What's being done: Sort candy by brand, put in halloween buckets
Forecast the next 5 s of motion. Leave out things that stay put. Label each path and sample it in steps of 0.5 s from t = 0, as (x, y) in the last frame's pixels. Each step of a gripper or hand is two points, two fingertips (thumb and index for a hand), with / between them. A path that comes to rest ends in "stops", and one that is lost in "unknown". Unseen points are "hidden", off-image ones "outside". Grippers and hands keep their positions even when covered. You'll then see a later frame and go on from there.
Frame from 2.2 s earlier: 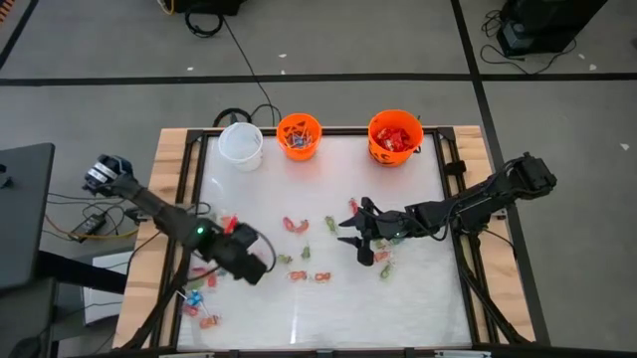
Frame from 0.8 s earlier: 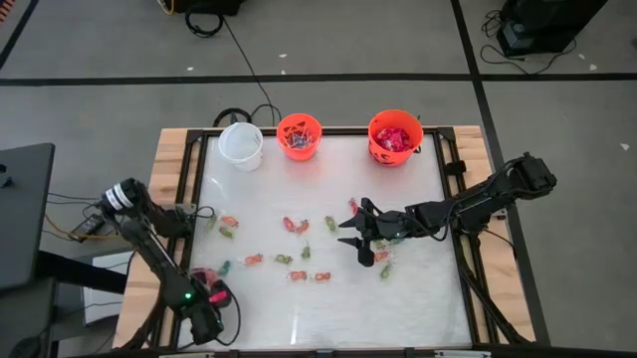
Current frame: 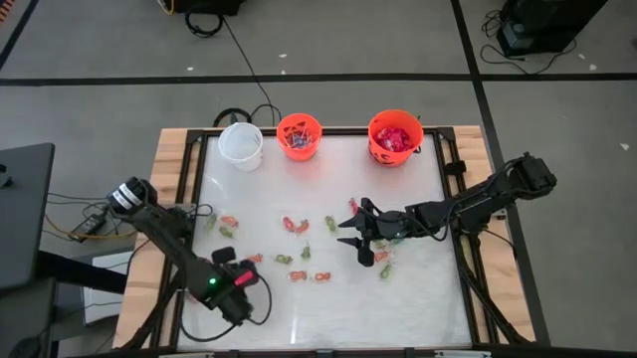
robot's left gripper: (238, 277)/(240, 287) (206, 286)/(210, 295) (203, 288)/(205, 298) (215, 284)/(218, 293) (198, 284)/(201, 293) (198, 289)/(199, 294) (226, 290)/(227, 292) (260, 242)/(261, 243) (281, 167)/(281, 167) (298, 115)/(298, 115) (295, 113)/(302, 120)

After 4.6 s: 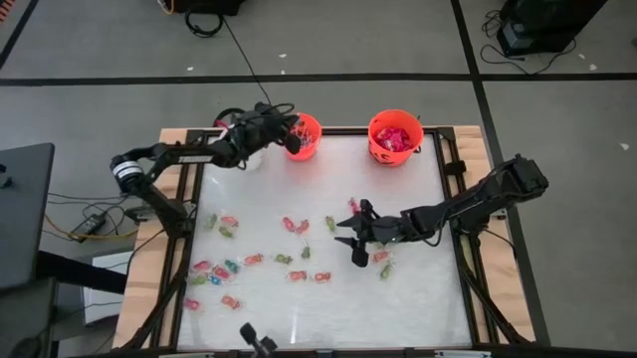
robot's left gripper: (298, 115)/(298, 116) (296, 113)/(304, 120) (295, 141)/(301, 150) (283, 203)/(288, 213) (260, 244)/(265, 253) (233, 279)/(237, 288) (211, 272)/(215, 281) (216, 275)/(220, 283) (231, 295)/(231, 295) (250, 244)/(250, 244) (284, 195)/(284, 195)

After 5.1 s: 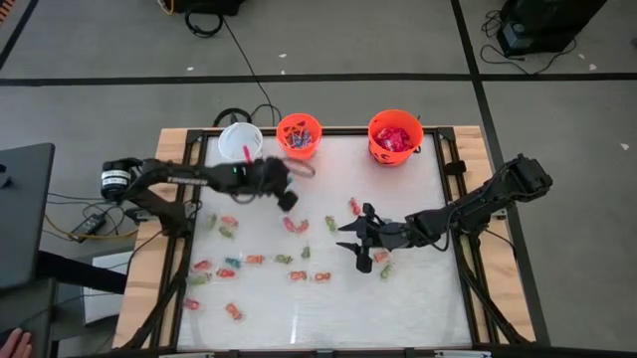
human hand: (0, 346)/(18, 330) (1, 335)/(20, 328) (7, 334)/(26, 328) (12, 334)/(30, 330) (13, 335)/(31, 331) (12, 336)/(30, 331) (12, 338)/(30, 332) (13, 340)/(28, 337) (11, 344)/(26, 339) (7, 344)/(25, 337) (3, 340)/(23, 333)
robot's left gripper: (288, 183)/(288, 183) (294, 144)/(294, 144) (288, 134)/(288, 134) (296, 138)/(302, 145) (299, 189)/(302, 196) (281, 238)/(283, 246) (268, 240)/(271, 247) (268, 245)/(271, 253) (264, 243)/(267, 251) (259, 248)/(262, 255) (236, 263)/(240, 269)
robot's right gripper: (337, 243)/(339, 230) (339, 242)/(342, 229) (344, 239)/(348, 226) (343, 237)/(348, 225) (343, 236)/(347, 224) (336, 239)/(339, 226) (330, 223)/(334, 210) (333, 228)/(336, 215) (334, 232)/(337, 219) (334, 239)/(337, 226) (335, 247)/(337, 234)

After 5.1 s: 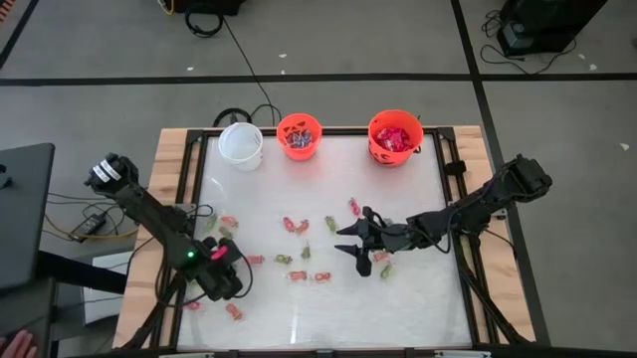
robot's left gripper: (232, 267)/(236, 273) (206, 233)/(212, 239) (213, 222)/(220, 228) (241, 223)/(247, 228) (255, 213)/(262, 218) (229, 212)/(236, 214) (229, 209)/(236, 212) (261, 213)/(267, 217) (237, 206)/(244, 209) (228, 227)/(233, 230) (272, 227)/(272, 227)
robot's right gripper: (335, 247)/(337, 233) (335, 246)/(337, 233) (336, 249)/(337, 235) (337, 249)/(338, 235) (337, 250)/(339, 236) (337, 250)/(339, 236) (337, 250)/(339, 236) (338, 251)/(340, 238) (342, 251)/(344, 238) (344, 258)/(345, 244) (343, 258)/(344, 244)

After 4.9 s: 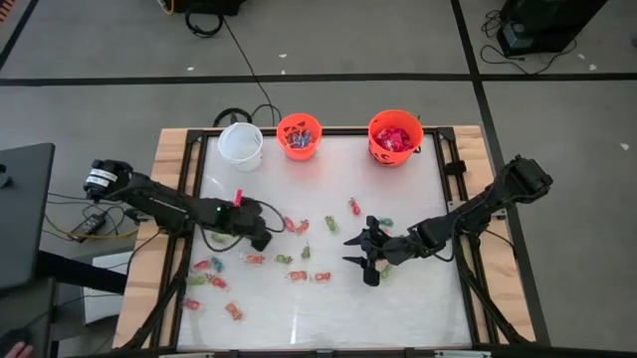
orange wrapped candy: hidden (302, 226) (313, 229) (317, 231) (314, 231) (309, 236) (302, 211) hidden hidden hidden (246, 152)
human hand: (3, 356)/(21, 344) (5, 329)/(26, 325) (7, 332)/(22, 326) (6, 333)/(20, 327) (4, 334)/(20, 328) stops
robot's left gripper: (258, 226)/(259, 226) (301, 229)/(301, 229) (313, 230)/(313, 230) (314, 233)/(314, 234) (312, 231)/(312, 231) (311, 235)/(311, 236) (298, 203)/(298, 204) (254, 146)/(254, 146) (237, 145)/(242, 145) (248, 167)/(254, 172) (223, 222)/(228, 225)
robot's right gripper: (343, 258)/(344, 245) (340, 256)/(341, 242) (329, 239)/(330, 225) (324, 242)/(322, 226) (318, 239)/(317, 225) (312, 241)/(310, 230) (317, 229)/(317, 229) (319, 230)/(319, 226) (318, 231)/(319, 227) (317, 238)/(317, 234) (315, 242)/(315, 238)

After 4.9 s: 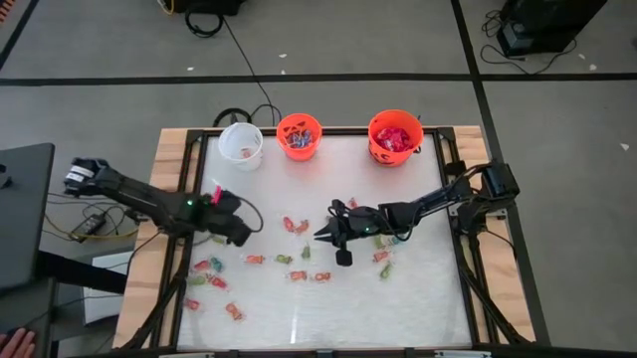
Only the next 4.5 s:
robot's left gripper: (236, 216)/(240, 220) (218, 222)/(223, 226) (213, 209)/(217, 214) (207, 215)/(211, 220) (219, 217)/(220, 218) (250, 198)/(250, 198) (248, 147)/(248, 148) (237, 140)/(243, 145) (253, 161)/(259, 169) (245, 204)/(253, 212)

